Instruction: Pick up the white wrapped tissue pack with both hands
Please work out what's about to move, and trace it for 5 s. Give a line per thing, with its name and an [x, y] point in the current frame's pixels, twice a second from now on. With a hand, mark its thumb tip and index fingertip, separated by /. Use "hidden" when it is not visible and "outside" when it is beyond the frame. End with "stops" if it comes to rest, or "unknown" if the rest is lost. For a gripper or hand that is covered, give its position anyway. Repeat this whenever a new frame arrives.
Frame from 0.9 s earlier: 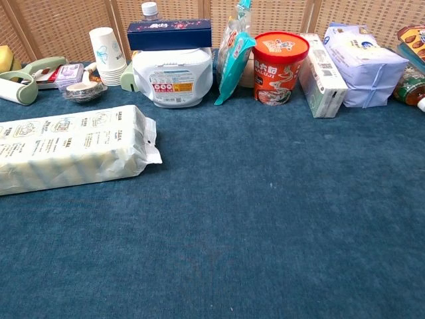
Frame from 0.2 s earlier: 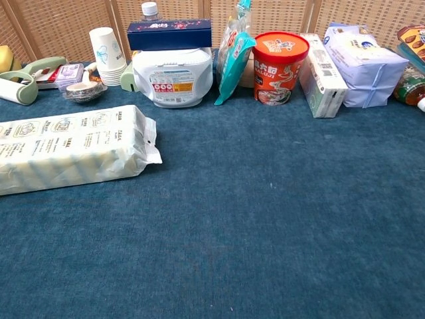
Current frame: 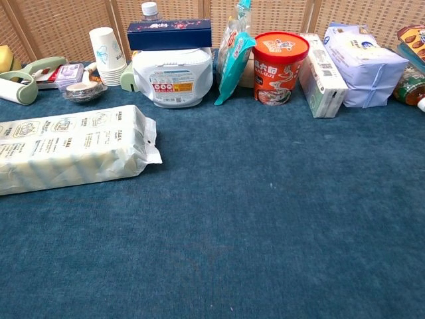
white wrapped tissue pack: [69, 150] [69, 150] [67, 149] [74, 139] [110, 115] [171, 111] [252, 112] [296, 113] [315, 111] [316, 109] [309, 108]
left robot hand: outside outside outside [0, 169]/[5, 113] [1, 138]/[43, 69] [73, 124]/[124, 54] [156, 124]/[199, 54] [210, 129]/[246, 58] [241, 129]/[271, 56] [247, 126]/[275, 53] [239, 121]/[280, 36]
right robot hand: outside outside outside outside outside outside [424, 150]/[413, 54] [424, 153]/[397, 53] [405, 155]/[365, 53] [376, 155]/[348, 62] [366, 153]/[346, 61]

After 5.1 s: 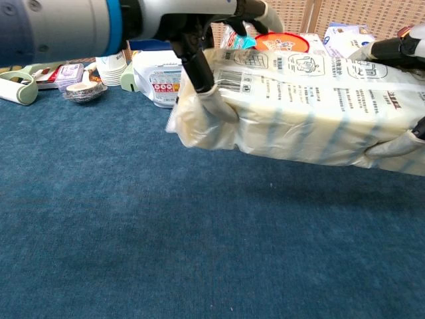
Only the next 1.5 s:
white wrapped tissue pack: [307, 108] [307, 116] [307, 124] [307, 128]
right robot hand: [365, 152]/[347, 60] [367, 158]/[345, 67] [368, 164]/[344, 74] [369, 168]/[343, 78]

